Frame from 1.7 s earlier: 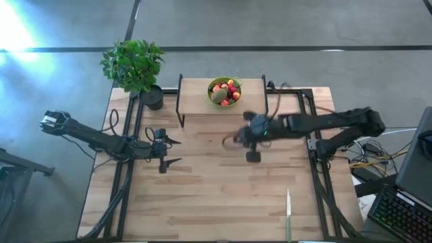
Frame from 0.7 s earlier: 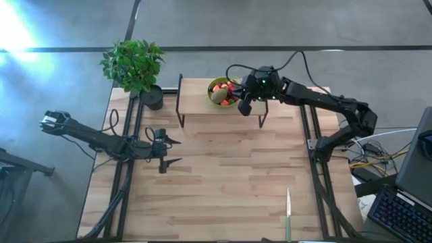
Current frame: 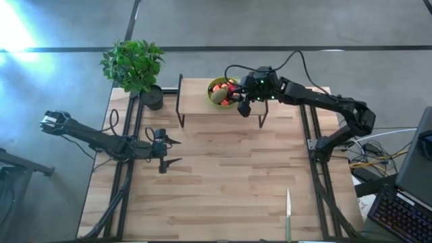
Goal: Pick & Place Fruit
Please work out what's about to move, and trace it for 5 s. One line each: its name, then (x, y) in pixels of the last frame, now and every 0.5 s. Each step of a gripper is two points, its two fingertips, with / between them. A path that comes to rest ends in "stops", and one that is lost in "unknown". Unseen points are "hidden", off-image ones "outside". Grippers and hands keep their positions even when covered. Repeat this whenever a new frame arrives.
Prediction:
knife with green handle: (288, 216) (288, 216) (288, 216) (288, 216) (288, 216) (285, 216) (282, 217) hidden hidden (285, 205) (285, 203)
robot's right gripper: (230, 97)/(232, 92) (249, 123)/(250, 118) (259, 166)/(263, 159) (270, 205)/(277, 200) (280, 226)/(290, 223) (281, 234)/(291, 231) (284, 233)/(289, 231) (288, 227)/(289, 226) (291, 217)/(291, 217) (290, 218)/(291, 217) (294, 224)/(302, 220)

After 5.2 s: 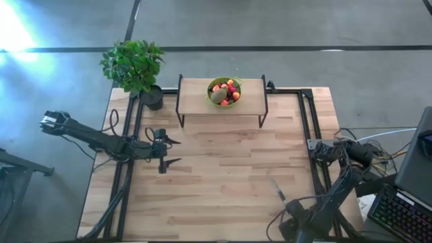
knife with green handle: (286, 203) (285, 202) (283, 202) (281, 199) (278, 196) (275, 194) (275, 194) (273, 199) (269, 195) (269, 192) (267, 174)
robot's right gripper: (294, 226)/(301, 221) (294, 223)/(297, 221) (294, 223)/(296, 221) (288, 217)/(291, 216) (289, 214)/(290, 213) (282, 209)/(286, 205) (282, 213)/(287, 209) (285, 216)/(285, 215) (281, 210)/(281, 210) (280, 207)/(280, 207) (277, 194)/(277, 194)

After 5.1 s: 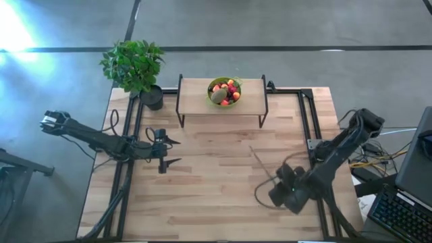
knife with green handle: (266, 170) (261, 133) (256, 119) (252, 105) (249, 97) stops
robot's right gripper: (276, 188)/(277, 188) (271, 155)/(271, 155) (267, 128)/(267, 128) (258, 110)/(258, 110) (255, 114)/(255, 114) (255, 114)/(256, 114) (255, 113)/(257, 113) (254, 111)/(259, 109) (251, 108)/(254, 105) (245, 131)/(245, 131) (255, 133)/(255, 132)

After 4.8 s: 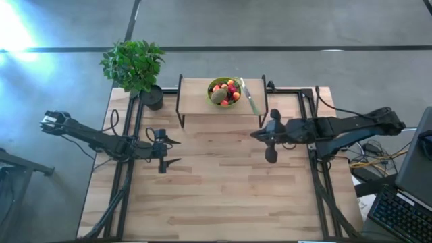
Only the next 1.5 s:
robot's right gripper: (250, 136)/(250, 136) (267, 122)/(267, 122) (275, 130)/(275, 130) (276, 133)/(276, 133)

